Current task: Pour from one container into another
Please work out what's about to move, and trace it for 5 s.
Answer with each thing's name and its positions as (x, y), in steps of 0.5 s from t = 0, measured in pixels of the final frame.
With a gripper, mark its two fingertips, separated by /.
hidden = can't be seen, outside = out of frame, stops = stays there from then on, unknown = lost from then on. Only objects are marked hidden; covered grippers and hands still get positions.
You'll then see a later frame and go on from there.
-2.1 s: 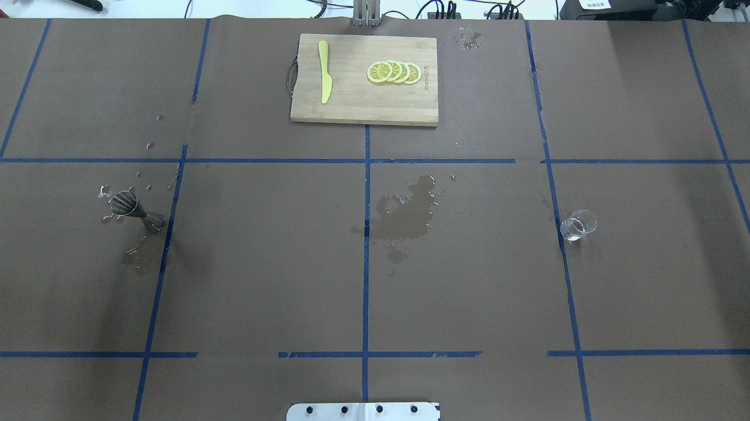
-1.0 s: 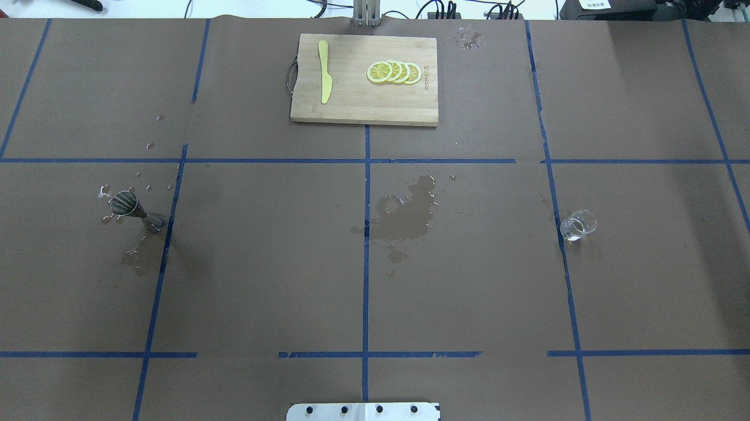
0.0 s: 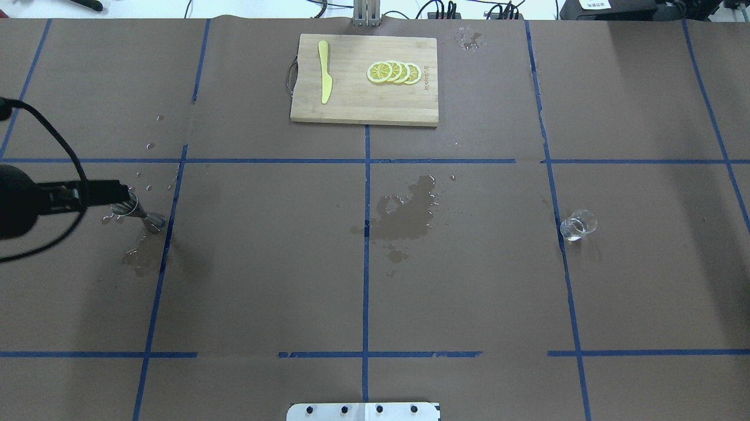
robot's left gripper: (64, 200)/(124, 194) (129, 261)/(186, 250) (112, 276)/(169, 265) (105, 268)/(160, 257) (112, 268)/(164, 258) (108, 254)/(157, 242) (116, 223)/(162, 208) (109, 213)/(155, 197) (122, 211)/(163, 197) (125, 208)/(158, 197) (133, 199)/(145, 195)
robot's right gripper: outside outside outside outside (719, 134)/outside (682, 149)/(734, 156) (663, 159)/(717, 165) (648, 172)/(702, 178) (640, 184)/(694, 190) (628, 194)/(681, 199) (614, 201)/(667, 204)

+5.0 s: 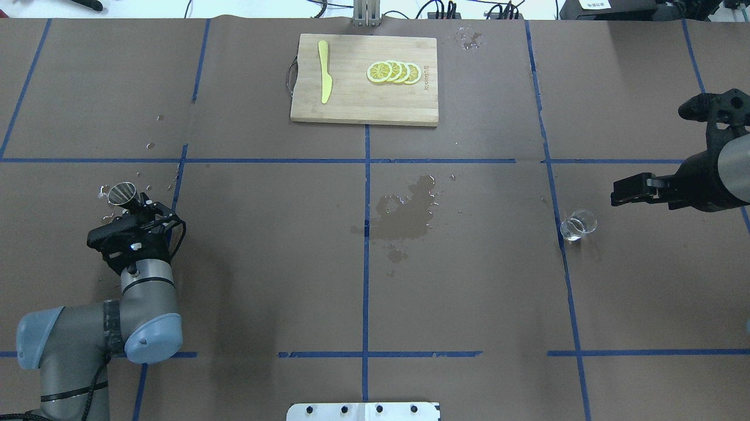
steel jigger: (135, 205) (133, 191) (147, 175) (171, 162) (197, 158) (208, 159) (210, 161) (210, 161) (210, 161) (211, 163) (240, 161)
small clear glass cup: (578, 226) (578, 226) (578, 226) (578, 226) (578, 226) (578, 226) (578, 226) (578, 226) (578, 226) (579, 220) (572, 200)
robot's left gripper: (133, 199)/(145, 195) (131, 185)/(142, 181) (137, 171)/(148, 168) (171, 158)/(183, 156) (200, 155)/(211, 154) (209, 157)/(220, 157) (209, 159)/(220, 159) (208, 160)/(219, 159) (208, 160)/(218, 160) (209, 162)/(220, 161) (232, 160)/(243, 160)
robot's right gripper: (614, 201)/(667, 204) (623, 215)/(673, 213) (604, 222)/(654, 219) (586, 239)/(632, 237) (570, 235)/(616, 233) (551, 228)/(595, 227) (553, 228)/(595, 226) (556, 226)/(595, 225) (558, 224)/(588, 223) (562, 216)/(584, 216) (554, 198)/(579, 195)

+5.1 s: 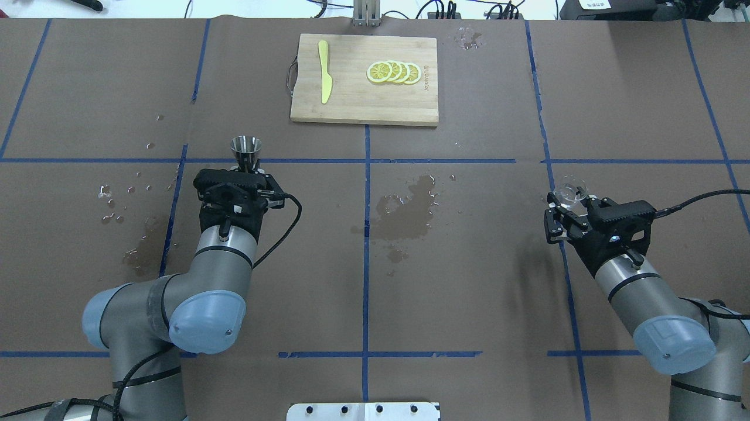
steel jigger: (250, 160) (310, 183) (346, 195) (360, 194) (373, 194) (387, 193) (389, 192) stops
small clear glass cup: (570, 194) (549, 177) (503, 164) (482, 156) (461, 148) (439, 139) (429, 145) (419, 150) (414, 143) (411, 140) (409, 136)
robot's left gripper: (246, 161)/(257, 162) (311, 188)/(320, 193) (356, 201)/(364, 208) (378, 201)/(386, 207) (388, 200)/(395, 207) (393, 198)/(400, 205) (396, 197)/(404, 203) stops
robot's right gripper: (550, 193)/(575, 188) (530, 181)/(555, 172) (479, 171)/(504, 159) (446, 156)/(471, 140) (445, 151)/(469, 132) (433, 150)/(454, 128) (427, 155)/(444, 130) (419, 160)/(435, 136) (418, 150)/(429, 124) (414, 145)/(422, 118) (416, 141)/(423, 114)

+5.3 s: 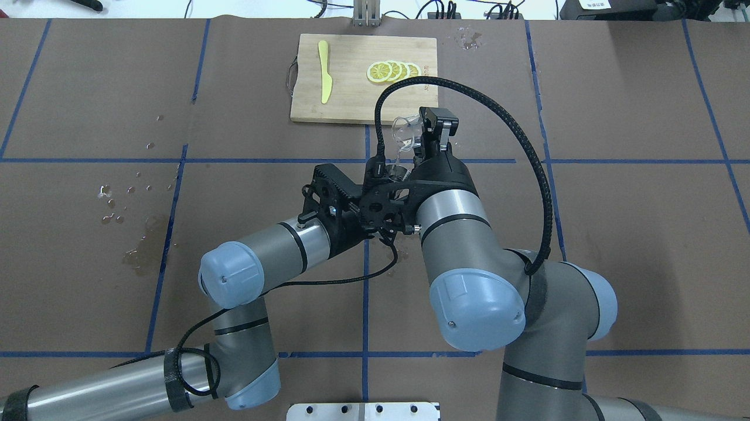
steel jigger: (390, 187) (390, 187) (390, 187) (390, 186) (388, 183) (380, 168) (342, 141) (289, 124) (225, 127) (153, 135) (117, 150)
small clear glass cup: (408, 134) (408, 132) (409, 130) (411, 124) (418, 101) (454, 94) (496, 109) (538, 116) (577, 120) (599, 129) (606, 137)
robot's left gripper: (401, 193)/(408, 199) (401, 193)/(408, 199) (401, 192)/(409, 199) (401, 192)/(409, 198) (401, 191)/(409, 197) (391, 174)/(399, 179) (353, 144)/(362, 149) (297, 120)/(307, 123) (233, 126)/(243, 128) (160, 137)/(170, 137) (117, 148)/(127, 146)
robot's right gripper: (418, 137)/(424, 110) (419, 134)/(424, 107) (413, 138)/(421, 110) (411, 132)/(423, 104) (417, 111)/(438, 82) (443, 105)/(474, 81) (480, 119)/(512, 102) (521, 126)/(553, 116) (563, 130)/(595, 126) (572, 133)/(603, 132) (584, 147)/(611, 148)

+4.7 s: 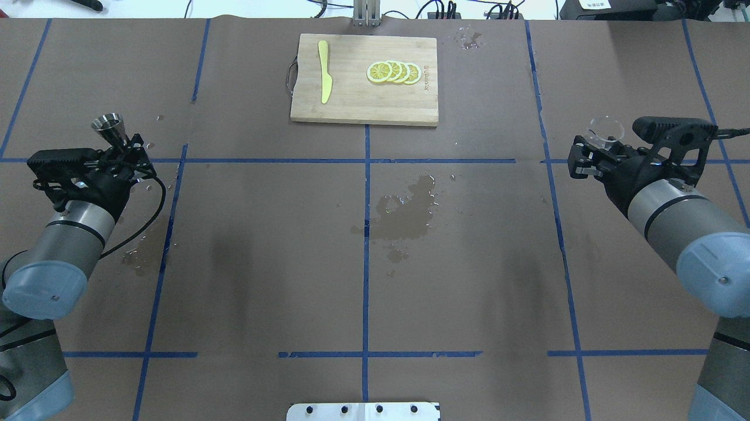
steel jigger: (120, 139) (115, 158) (111, 178) (115, 189) (123, 191) (125, 192) (126, 192) (129, 196) stops
small clear glass cup: (605, 134) (608, 139) (610, 143) (612, 146) (612, 147) (613, 152) (618, 169) (618, 180) (619, 191) (617, 198) (616, 204)
robot's left gripper: (131, 138)/(141, 138) (116, 160)/(126, 158) (113, 176)/(123, 174) (115, 179)/(125, 177) (127, 181)/(137, 179) (128, 181)/(138, 179) (128, 181)/(138, 179) (126, 182)/(140, 179) (123, 183)/(143, 179) (112, 190)/(154, 182) (121, 202)/(165, 194)
robot's right gripper: (578, 140)/(606, 141) (585, 148)/(612, 149) (585, 148)/(612, 150) (585, 149)/(612, 150) (585, 150)/(612, 151) (588, 153)/(615, 154) (593, 172)/(619, 173) (595, 182)/(621, 184) (595, 188)/(620, 189) (593, 195)/(619, 196) (593, 200)/(618, 201)

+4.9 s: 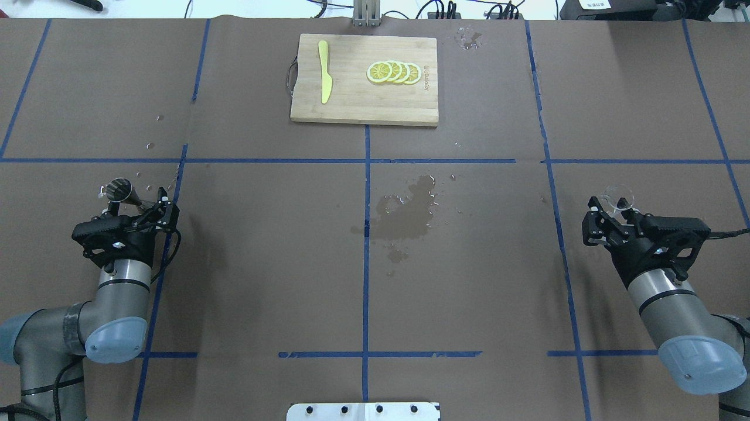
small clear glass cup: (616, 203) (616, 206) (616, 209) (613, 214) (605, 228) (595, 239) (587, 240) stops
robot's left gripper: (118, 198)/(162, 190) (121, 211)/(166, 204) (122, 228)/(168, 224) (118, 243)/(165, 241) (111, 254)/(160, 257) (108, 256)/(158, 261) (108, 256)/(158, 260) (108, 256)/(158, 260) (110, 254)/(160, 260) (97, 244)/(148, 254) (46, 191)/(102, 210)
robot's right gripper: (593, 199)/(618, 200) (592, 201)/(618, 202) (592, 202)/(617, 203) (591, 208)/(616, 209) (586, 221)/(610, 222) (575, 233)/(598, 234) (570, 234)/(593, 235) (564, 236)/(602, 237) (565, 239)/(609, 239) (581, 257)/(627, 254) (582, 281)/(628, 275)

